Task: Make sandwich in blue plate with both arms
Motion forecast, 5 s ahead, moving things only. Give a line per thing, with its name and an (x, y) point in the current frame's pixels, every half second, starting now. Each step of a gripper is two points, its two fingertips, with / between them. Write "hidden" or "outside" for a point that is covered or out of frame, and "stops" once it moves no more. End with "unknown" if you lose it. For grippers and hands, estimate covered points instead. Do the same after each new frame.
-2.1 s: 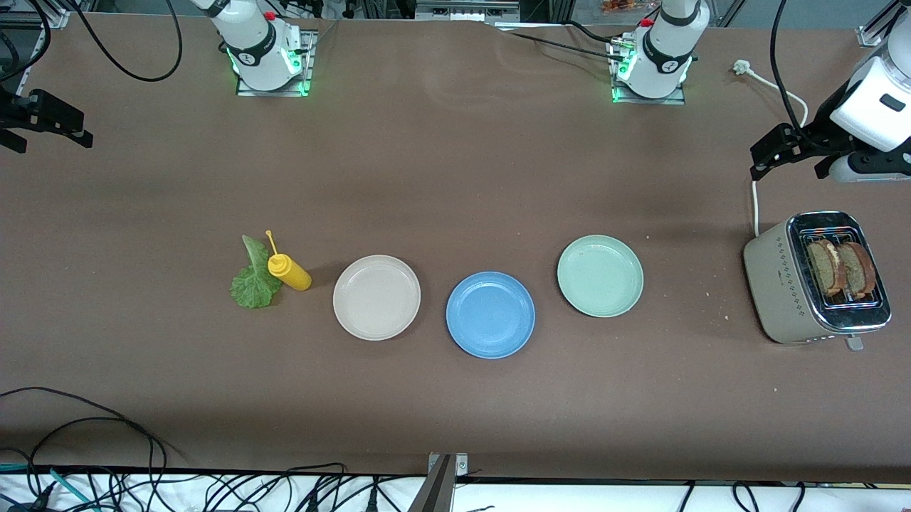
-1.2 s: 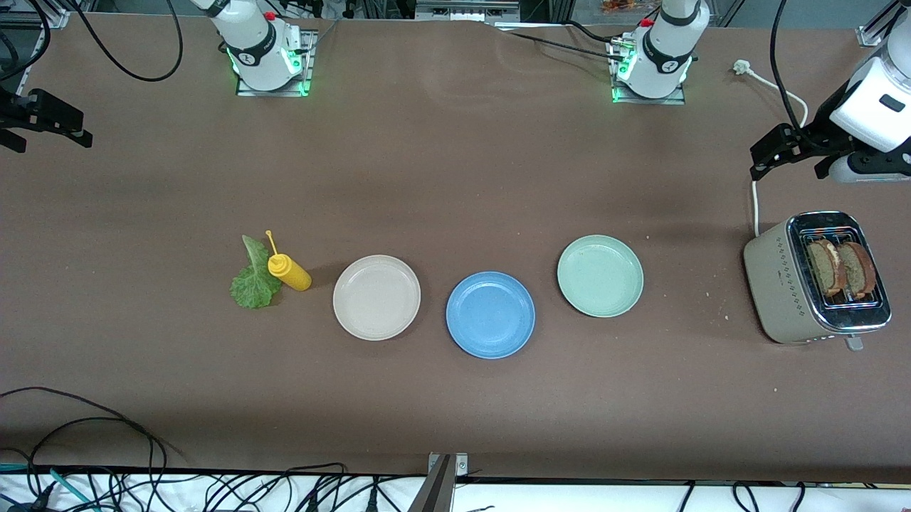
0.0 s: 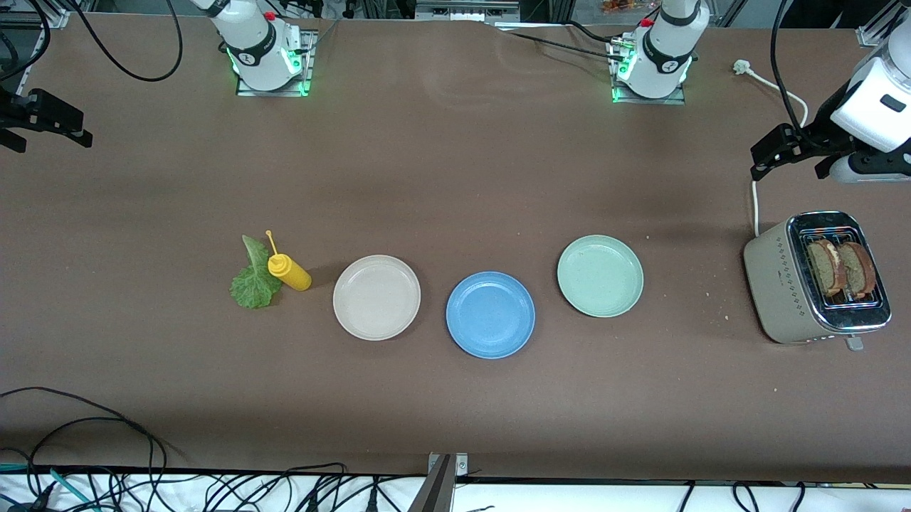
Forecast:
robot's left gripper: (755, 175)/(815, 173) (755, 175)/(815, 173) (756, 175)/(816, 173) (762, 176)/(822, 173) (783, 181)/(842, 175) (779, 181)/(837, 175) (762, 178)/(821, 176) stops

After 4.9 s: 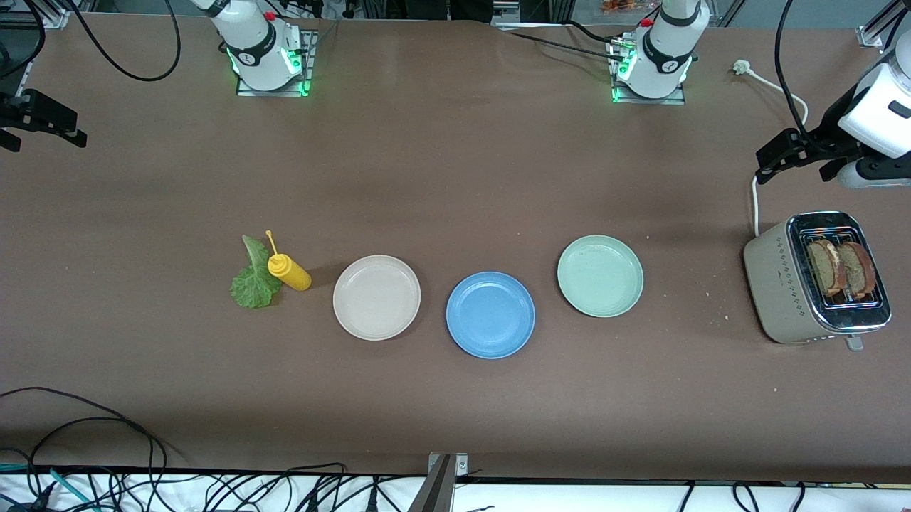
slice of brown bread: (823, 269) (823, 269) (823, 269) (823, 269) (823, 269) (823, 269) (829, 268) (848, 263) (898, 212) (856, 221) (706, 268)
robot's left gripper: (760, 178)/(820, 175) (776, 201)/(832, 196) (821, 221)/(874, 209) (804, 258)/(852, 246) (807, 265)/(855, 253) (804, 265)/(847, 254) (819, 262)/(831, 260) (861, 245)/(868, 244) outside (885, 188)/(891, 188) (700, 253)/(704, 254)

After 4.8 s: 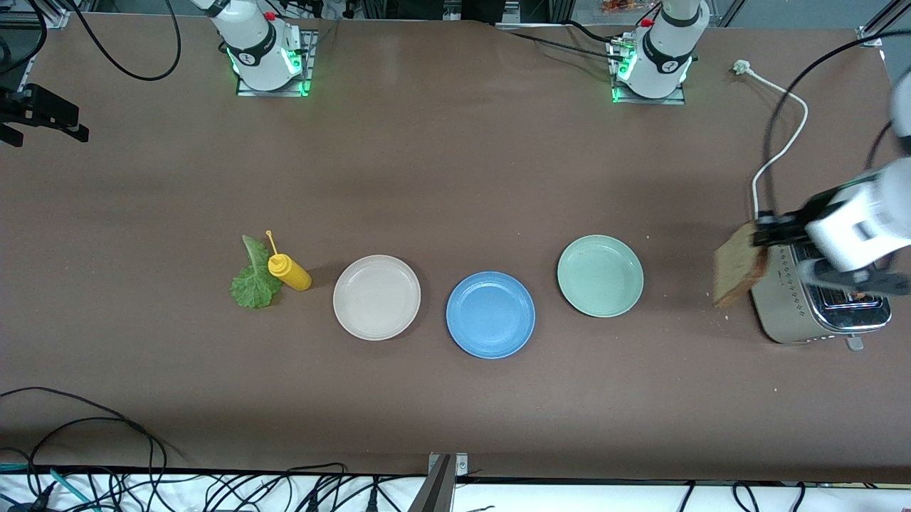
slice of brown bread: (740, 265) (631, 275) (521, 285) (495, 285) (485, 294) (483, 300) (489, 308) (501, 316) stops
robot's left gripper: (759, 237)/(764, 238) (608, 270)/(611, 271) (525, 274)/(529, 274) (502, 270)/(505, 270) (494, 284)/(497, 284) (491, 291)/(493, 290) (497, 297)/(501, 296) (503, 310)/(529, 309) (493, 308)/(524, 307) (510, 316)/(541, 313) (576, 295)/(609, 293)

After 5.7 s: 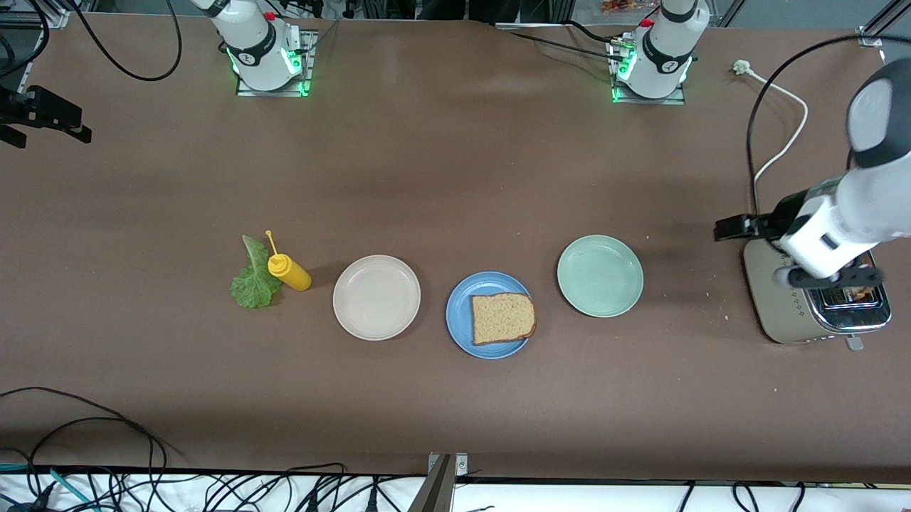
robot's left gripper: (717, 234)/(768, 233) (763, 166)/(822, 165) (769, 137)/(833, 136) (769, 139)/(833, 138) (778, 140)/(843, 138) (789, 139)/(854, 135) stops
robot's right gripper: (27, 142)/(87, 137) (27, 142)/(87, 137) (27, 142)/(87, 137) (26, 145)/(86, 142) (53, 191)/(109, 188) (103, 233)/(151, 230) (172, 246)/(213, 240) (209, 244)/(245, 237) (228, 251)/(261, 243) (241, 251)/(255, 248) (243, 253)/(245, 253)

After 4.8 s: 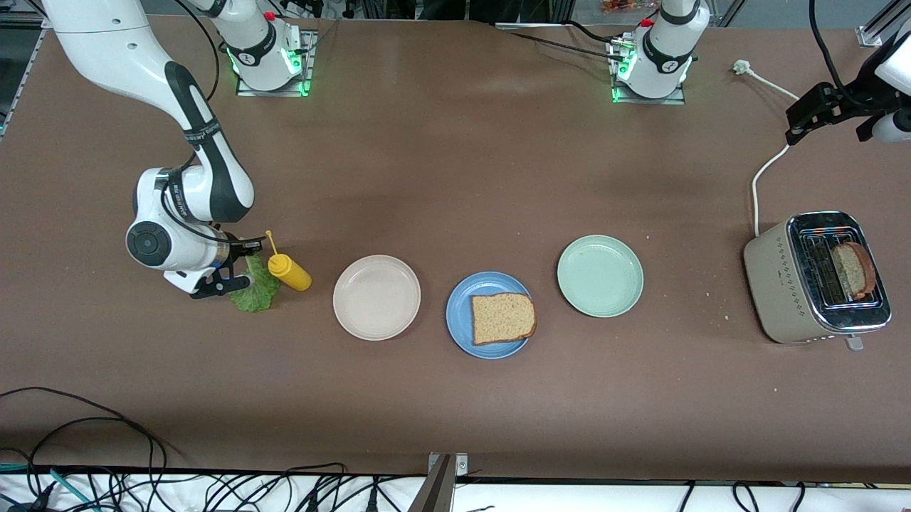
green lettuce leaf: (255, 283) (223, 283) (196, 286) (274, 297) (363, 308) (438, 318) (472, 309) (476, 318) stops
robot's right gripper: (247, 252)/(248, 252) (217, 249)/(218, 249) (186, 239)/(188, 239) (292, 233)/(294, 233) (415, 257)/(416, 257) (467, 299)/(468, 300) (502, 293)/(502, 294) (503, 296)/(510, 306) (498, 284)/(518, 307) (453, 281)/(484, 301) (378, 272)/(417, 288)

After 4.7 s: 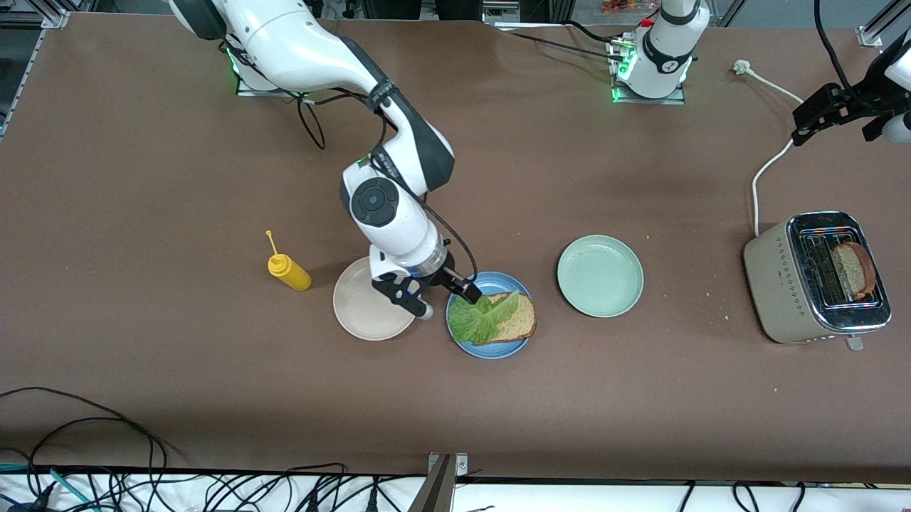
robot's right gripper: (439, 280)/(472, 300) (340, 266)/(383, 279) (247, 252)/(295, 255) (201, 238)/(253, 240) (200, 199)/(251, 202) (212, 224)/(261, 226) (224, 241)/(271, 238) (224, 200)/(266, 192) (219, 208)/(260, 196) (209, 231)/(247, 212) (222, 260)/(250, 233)

